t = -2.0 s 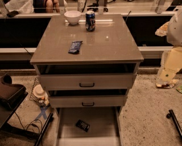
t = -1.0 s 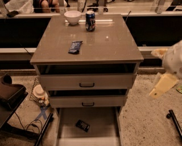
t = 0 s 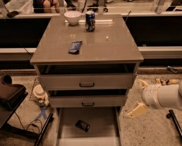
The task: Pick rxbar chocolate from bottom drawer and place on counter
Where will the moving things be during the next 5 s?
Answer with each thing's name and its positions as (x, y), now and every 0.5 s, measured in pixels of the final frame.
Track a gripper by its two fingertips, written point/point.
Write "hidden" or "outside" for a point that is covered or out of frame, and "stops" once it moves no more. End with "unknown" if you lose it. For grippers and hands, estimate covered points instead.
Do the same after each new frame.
robot gripper: (126, 116)/(138, 80) (122, 116)/(135, 82) (109, 117)/(124, 87) (106, 122)/(121, 95) (103, 127)/(118, 103) (102, 130)/(116, 106) (101, 132)/(115, 108) (96, 132)/(108, 109) (91, 134)/(102, 113) (88, 136)/(98, 115) (84, 137)/(94, 116)

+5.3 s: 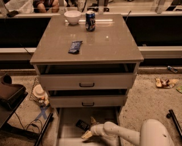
black chocolate rxbar: (83, 126) (83, 126) (83, 126) (83, 126) (83, 124) (83, 124) (85, 125) (90, 125) (99, 123) (109, 119) (115, 118)
robot gripper: (82, 138)/(92, 117) (81, 138)/(90, 117) (81, 134)/(89, 118) (81, 131)/(88, 119) (82, 128)/(85, 121) (82, 128)/(85, 121) (84, 129)/(87, 121) (90, 129)/(92, 122) (100, 127)/(102, 120) (109, 123)/(111, 117) (114, 122)/(117, 115)

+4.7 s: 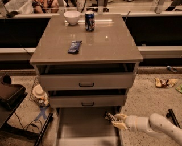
black chocolate rxbar: (112, 118) (116, 118) (122, 112) (128, 101) (134, 85) (134, 65) (127, 53) (123, 42) (120, 37) (118, 34) (116, 31)
robot gripper: (112, 122)/(115, 115) (115, 122)/(119, 115) (121, 117)/(125, 110) (127, 107)/(131, 100) (133, 90)/(138, 83) (134, 71)/(140, 63) (127, 58)/(134, 49) (124, 46)/(130, 39) (121, 40)/(127, 34) (119, 37)/(124, 31) (117, 33)/(122, 29)

